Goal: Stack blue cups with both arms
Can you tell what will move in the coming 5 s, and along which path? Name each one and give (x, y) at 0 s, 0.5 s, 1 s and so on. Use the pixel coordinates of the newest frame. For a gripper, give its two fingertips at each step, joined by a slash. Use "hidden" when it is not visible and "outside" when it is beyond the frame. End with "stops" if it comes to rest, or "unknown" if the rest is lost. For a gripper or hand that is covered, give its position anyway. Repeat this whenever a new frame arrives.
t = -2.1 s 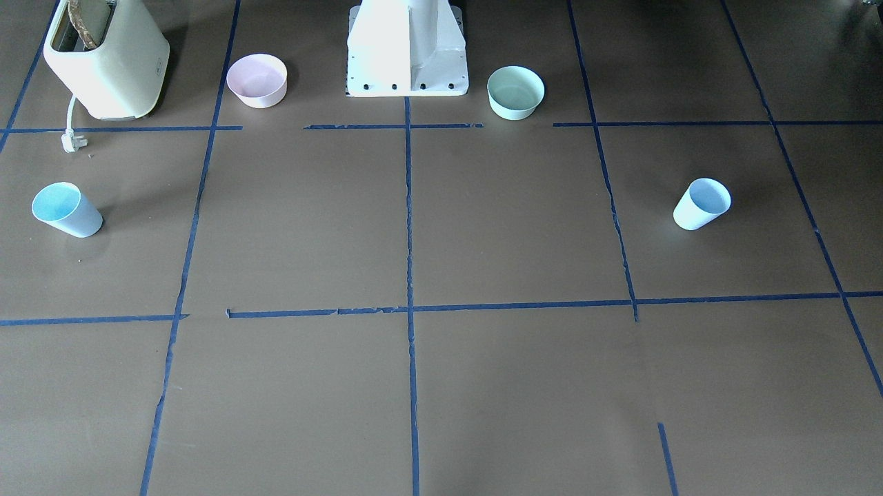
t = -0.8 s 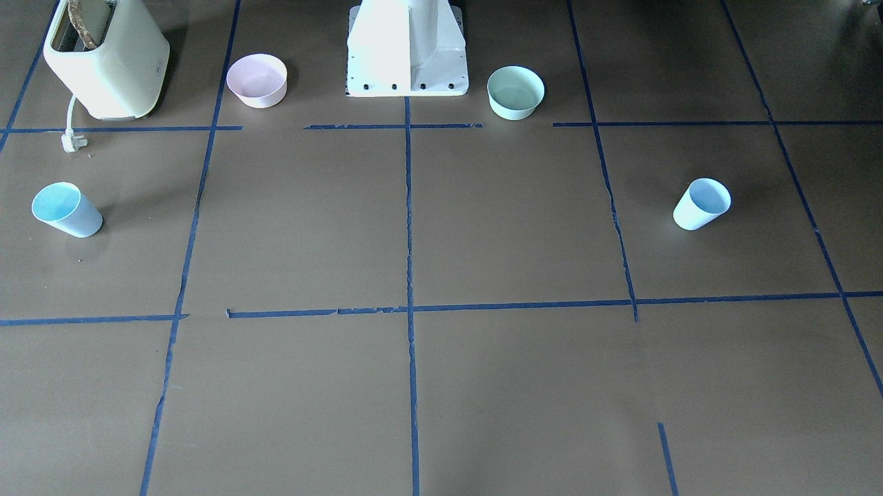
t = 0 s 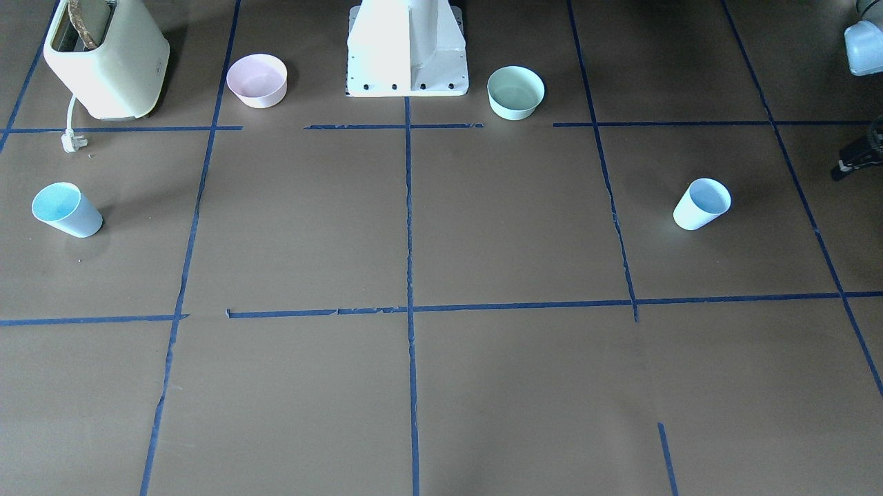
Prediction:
pale blue cup: (701, 204) (701, 204) (698, 204) (694, 203) (691, 203) (587, 212) (506, 218) (443, 223) (409, 227) stops
robot's left gripper: outside/(837, 177) (779, 190)/(735, 187) (749, 201)/(705, 200) (744, 202)/(703, 202) (718, 204)/(704, 204) (612, 219)/(610, 219) (468, 213)/(467, 213) (437, 222)/(435, 222) (428, 226)/(426, 226) (435, 225)/(410, 225) (464, 232)/(415, 235)

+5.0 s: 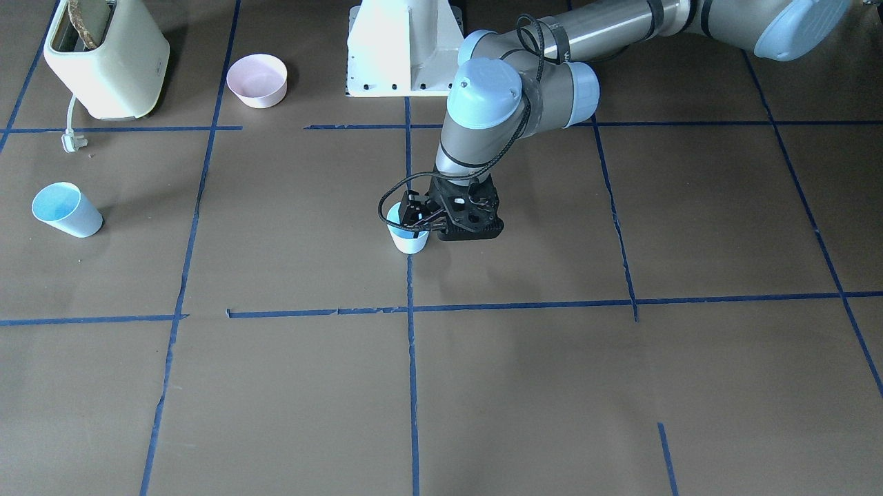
blue cup: (68, 209) (68, 209) (68, 209) (68, 209) (94, 213) (135, 220) (215, 222) (348, 221) (391, 217) (404, 212) (409, 212)
robot's left gripper: (465, 232)/(415, 235) (473, 231)/(423, 233) (473, 229)/(422, 231) (473, 227)/(423, 229) (479, 222)/(429, 223) (508, 220)/(458, 221) (543, 216)/(493, 217) (552, 217)/(503, 218) stops
robot's right gripper: outside (31, 197)/outside (49, 197)/outside (63, 203)/(13, 210) (71, 211)/(41, 215) (83, 221)/(82, 221) (208, 225)/(206, 226) (342, 223)/(340, 223) (385, 218)/(383, 218) stops

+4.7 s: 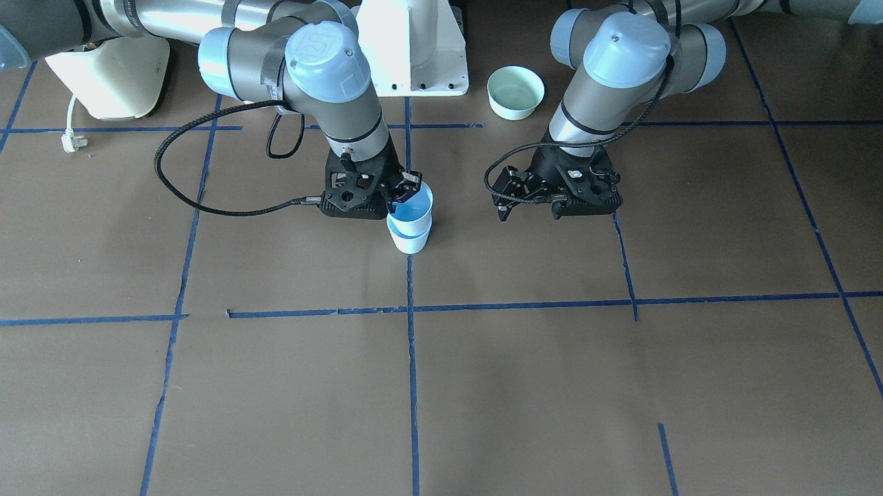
robot's left gripper: (552, 217)/(503, 218) (562, 220)/(513, 221) (666, 241)/(613, 235) (845, 254)/(785, 241) outside outside/(878, 200) outside/(876, 194) outside/(881, 190) outside outside outside
robot's right gripper: (391, 211)/(389, 211) (389, 215)/(363, 213) (231, 225)/(174, 227) outside outside outside outside outside outside outside outside

